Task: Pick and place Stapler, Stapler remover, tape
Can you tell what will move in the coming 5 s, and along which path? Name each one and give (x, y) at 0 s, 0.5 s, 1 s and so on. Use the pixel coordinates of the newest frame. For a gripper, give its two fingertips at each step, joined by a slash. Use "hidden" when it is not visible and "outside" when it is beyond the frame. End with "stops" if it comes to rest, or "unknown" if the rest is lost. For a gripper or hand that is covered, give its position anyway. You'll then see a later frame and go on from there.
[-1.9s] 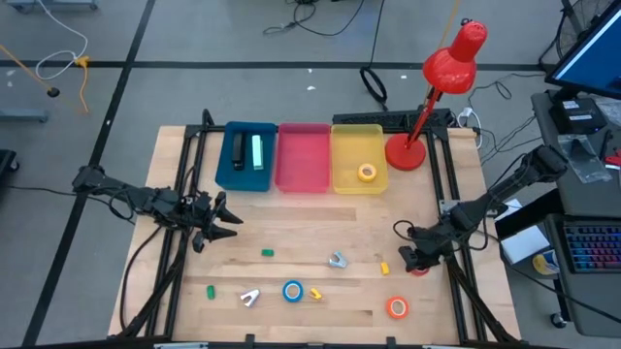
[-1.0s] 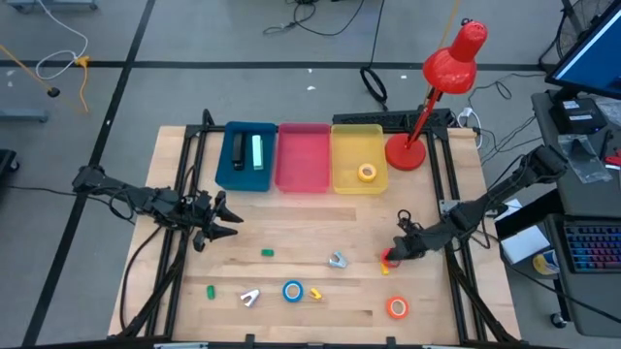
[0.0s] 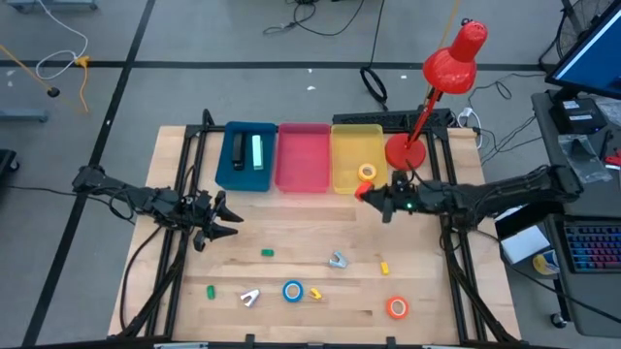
red tape roll: (364, 191) (356, 163) (350, 154) hidden hidden hidden hidden hidden hidden hidden (356, 157)
robot's right gripper: (359, 194)/(359, 193) (348, 168)/(349, 167) (344, 156)/(345, 155) (351, 150)/(352, 149) (354, 149)/(355, 148) (354, 148)/(356, 147) (358, 149)/(360, 147) (362, 150)/(363, 149) (367, 154)/(369, 153) (360, 153)/(364, 151) (358, 153)/(365, 149)

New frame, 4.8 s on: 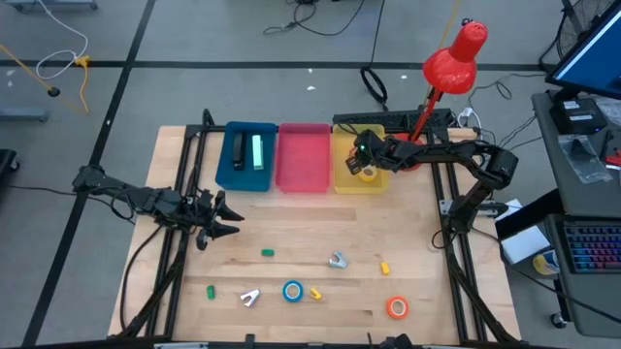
robot's right gripper: (359, 154)/(365, 150) (353, 156)/(358, 152) (355, 200)/(358, 195) (393, 263)/(394, 258) (414, 287)/(417, 281) (413, 302)/(420, 293) (411, 302)/(419, 294) (401, 297)/(410, 291) (401, 305)/(411, 296) (400, 302)/(410, 293) (395, 306)/(403, 296)

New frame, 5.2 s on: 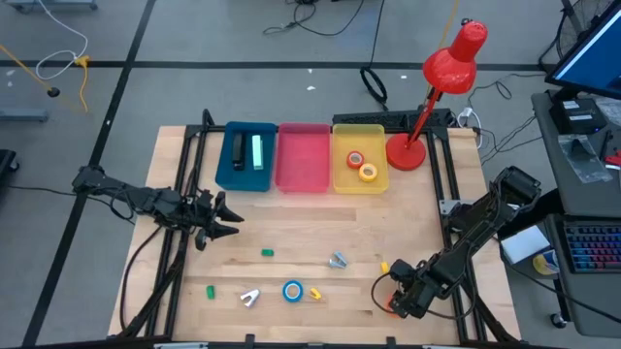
orange tape roll: (397, 307) (397, 307) (397, 307) (397, 307) (398, 304) (396, 292) (372, 223) (347, 155) (357, 137) hidden hidden
robot's left gripper: (244, 222)/(240, 232) (244, 222)/(240, 232) (244, 222)/(240, 232) (244, 222)/(240, 232) (244, 222)/(240, 232) (244, 221)/(240, 231) (244, 221)/(240, 230) (244, 221)/(240, 230) (244, 214)/(241, 223) (244, 209)/(241, 218) (244, 208)/(242, 217)
robot's right gripper: (397, 301)/(406, 291) (398, 304)/(406, 294) (399, 304)/(407, 293) (397, 303)/(405, 292) (398, 293)/(403, 287) (394, 284)/(395, 282) (356, 212)/(357, 210) (352, 149)/(353, 148) (362, 132)/(363, 131) (370, 129)/(372, 127) (374, 138)/(376, 137)

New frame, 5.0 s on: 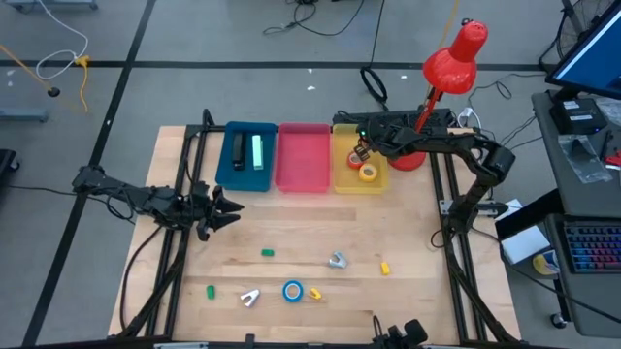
robot's left gripper: (244, 208)/(242, 217) (244, 209)/(242, 217) (244, 209)/(242, 217) (244, 208)/(241, 217) (244, 198)/(242, 207) (240, 192)/(239, 200) (257, 211)/(256, 221) (268, 248)/(269, 259) (277, 271)/(280, 282) (281, 273)/(284, 284) (283, 278)/(287, 288)
robot's right gripper: (374, 138)/(376, 137) (369, 140)/(374, 137) (369, 140)/(375, 136) (355, 147)/(360, 142) (364, 162)/(367, 159) (374, 175)/(375, 172) (379, 179)/(379, 176) (387, 179)/(387, 176) (389, 182)/(388, 180) stops

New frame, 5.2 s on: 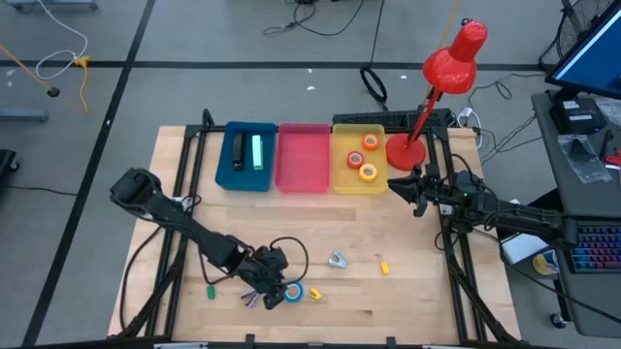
blue tape roll: (292, 291) (292, 291) (292, 291) (292, 291) (292, 291) (293, 292) (292, 291) (291, 291) (290, 289) (290, 286) (294, 275)
robot's left gripper: (285, 279)/(288, 289) (287, 273)/(289, 285) (290, 273)/(292, 285) (292, 274)/(294, 285) (292, 277)/(294, 289) (288, 279)/(291, 290) (289, 277)/(292, 288) (288, 277)/(291, 288) (286, 271)/(289, 280) (287, 275)/(287, 277) (289, 271)/(290, 273)

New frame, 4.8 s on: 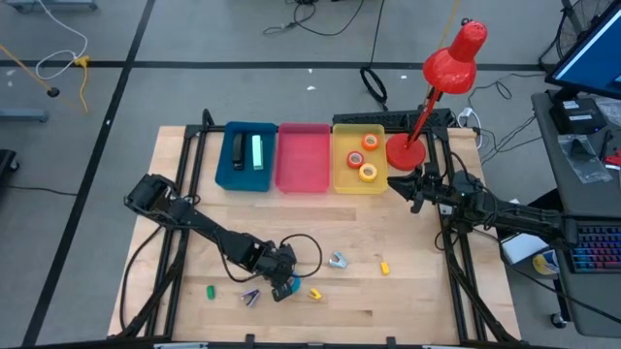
blue tape roll: (290, 284) (301, 262) (329, 221) (333, 187) (332, 180) (331, 175) (331, 175) (331, 175) (331, 175) (331, 175) (331, 170)
robot's left gripper: (286, 275)/(287, 277) (300, 255)/(301, 257) (328, 218)/(329, 218) (332, 188)/(333, 188) (330, 178)/(331, 177) (330, 179)/(331, 178) (330, 180)/(331, 180) (330, 181)/(331, 180) (330, 181)/(331, 181) (330, 179)/(332, 178) (323, 181)/(329, 179)
robot's right gripper: (387, 181)/(387, 179) (387, 185)/(387, 182) (375, 195)/(374, 191) (352, 177)/(353, 171) (343, 176)/(347, 161) (334, 175)/(338, 159) (332, 172)/(336, 158) (332, 172)/(334, 163) (332, 168)/(333, 165) stops

